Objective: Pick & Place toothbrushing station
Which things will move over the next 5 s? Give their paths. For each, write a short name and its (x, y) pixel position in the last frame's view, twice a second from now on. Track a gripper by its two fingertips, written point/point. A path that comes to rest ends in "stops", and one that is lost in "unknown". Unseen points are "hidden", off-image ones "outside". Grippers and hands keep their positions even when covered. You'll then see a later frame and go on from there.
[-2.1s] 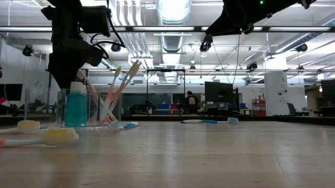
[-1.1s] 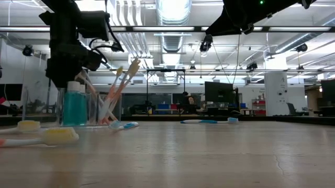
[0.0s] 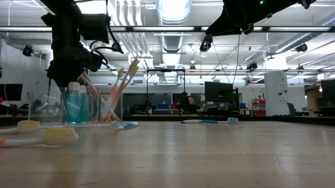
clear plastic organizer: (75, 105) (80, 106) (85, 109) stops
blue mouthwash bottle: (74, 103) (82, 103) (87, 107) stops
robot's left gripper: (69, 99)/(69, 99) (72, 95)/(73, 95) (76, 100)/(76, 100) (78, 100)/(79, 100) (78, 100)/(79, 100) (78, 100)/(79, 100) (74, 100)/(76, 99) (74, 93)/(76, 92) (78, 68)/(82, 66) (72, 47)/(76, 44) (44, 72)/(48, 70)

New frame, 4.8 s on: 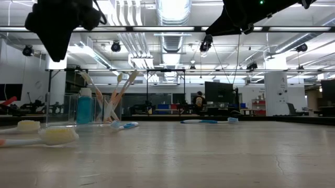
orange and white toothbrush: (19, 128) (19, 128) (19, 128) (18, 129) (18, 130) (21, 120) (62, 75) (103, 35) (108, 48) (112, 61) (110, 75)
robot's left gripper: (57, 60)/(61, 58) (35, 86)/(37, 85) (27, 117)/(28, 120) (22, 129)/(23, 132) (25, 131)/(25, 132) (35, 125)/(35, 125) (67, 78)/(68, 77) (122, 0)/outside (118, 17)/(120, 17) (117, 36)/(118, 36) (113, 54)/(114, 54)

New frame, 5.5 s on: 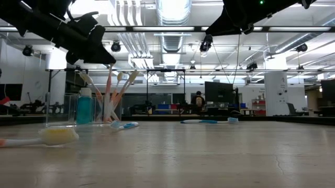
orange and white toothbrush: (108, 89) (114, 97) stops
orange and white toothbrush: (37, 140) (37, 140) (37, 140) (37, 140) (37, 140) (37, 140) (37, 140) (37, 140) (37, 140) (37, 139) (40, 127)
robot's left gripper: (112, 60)/(114, 59) (113, 49)/(119, 45) (123, 8)/outside outside outside (62, 50)/(43, 35) (59, 110)/(38, 107) (64, 129)/(44, 124) (56, 137)/(39, 134) (50, 137)/(48, 137) (57, 130)/(55, 130)

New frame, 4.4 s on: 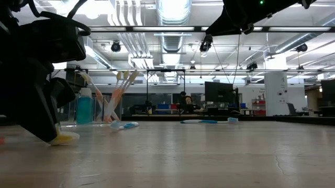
orange and white toothbrush: (37, 139) (39, 133) (46, 89) (63, 4) (115, 15) (128, 29) (123, 41) (119, 56) (116, 70) (117, 74) (118, 78)
robot's left gripper: (50, 138)/(47, 137) (53, 134)/(51, 133) (87, 85)/(86, 83) outside outside (146, 14)/(146, 13) (134, 31)/(134, 30) (129, 36)/(129, 35) (128, 49)/(128, 49) (130, 58)/(130, 57) (131, 49)/(131, 49)

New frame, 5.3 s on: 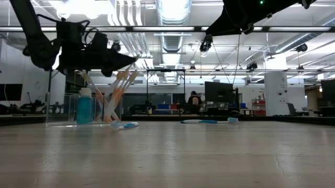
orange and white toothbrush: (119, 81) (117, 84) (115, 87) (115, 89) (115, 91) stops
robot's left gripper: (133, 58)/(133, 57) (132, 64)/(132, 63) (126, 62)/(126, 60) (121, 64)/(121, 61) (121, 69)/(120, 62) (132, 47)/(131, 40) (129, 27)/(130, 18) (127, 18)/(129, 7) (129, 7)/outside outside (134, 5)/outside
robot's right gripper: (206, 33)/(211, 35) (206, 33)/(211, 35) (206, 33)/(211, 35) (206, 33)/(211, 35) (206, 33)/(211, 35) (206, 33)/(211, 35) (206, 33)/(211, 35) (206, 33)/(211, 35) (206, 34)/(211, 35) (206, 36)/(212, 39) (221, 65)/(226, 65)

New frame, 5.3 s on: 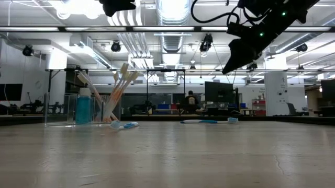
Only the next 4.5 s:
robot's right gripper: (223, 73)/(227, 72) (210, 61)/(213, 62) (226, 72)/(231, 74) (226, 73)/(231, 75) (209, 77)/(213, 77) (199, 92)/(203, 92) (191, 106)/(194, 107) (190, 119)/(193, 119) (192, 123)/(195, 124) (193, 125)/(195, 125)

